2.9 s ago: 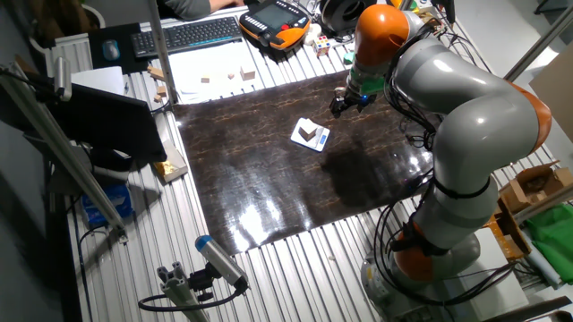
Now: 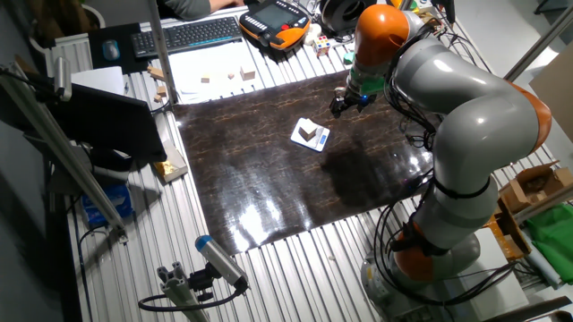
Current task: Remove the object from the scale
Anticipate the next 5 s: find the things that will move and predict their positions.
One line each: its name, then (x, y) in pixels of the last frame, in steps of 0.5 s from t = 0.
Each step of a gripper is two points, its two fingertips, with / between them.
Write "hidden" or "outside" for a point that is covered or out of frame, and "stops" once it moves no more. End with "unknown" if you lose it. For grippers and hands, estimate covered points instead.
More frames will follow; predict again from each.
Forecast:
gripper: (335, 116)/(358, 110) (339, 117)/(353, 111) (344, 116)/(348, 114) (346, 115)/(346, 115) (346, 115)/(346, 115) (346, 115)/(346, 115) (346, 115)/(346, 115) (346, 115)/(346, 115) (338, 114)/(341, 112) (316, 115)/(328, 106) (305, 121)/(321, 109)

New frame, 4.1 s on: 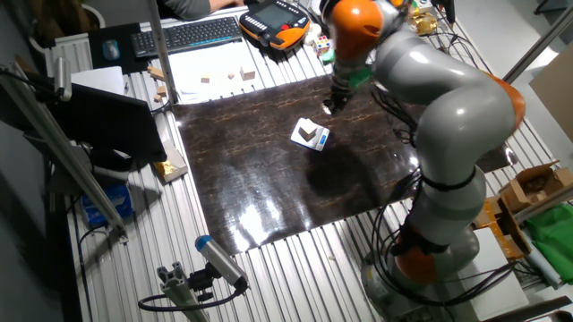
wooden block: (308, 131) (308, 131) (308, 131) (308, 131) (308, 131) (308, 131) (303, 138) (296, 148) (295, 148) (295, 150) (295, 156)
gripper: (333, 113)/(338, 110) (312, 116)/(326, 106) (304, 122)/(319, 110) (300, 130)/(316, 118) (300, 133)/(316, 121) (301, 133)/(311, 125) (295, 139)/(306, 133) (288, 148)/(300, 143) (288, 149)/(300, 144) stops

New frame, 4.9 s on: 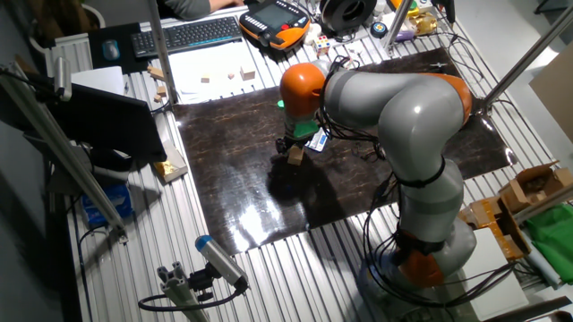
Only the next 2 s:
gripper: (284, 152)/(300, 146) (290, 145)/(307, 138) (306, 132)/(314, 129) (322, 121)/(323, 121) (326, 120)/(326, 120)

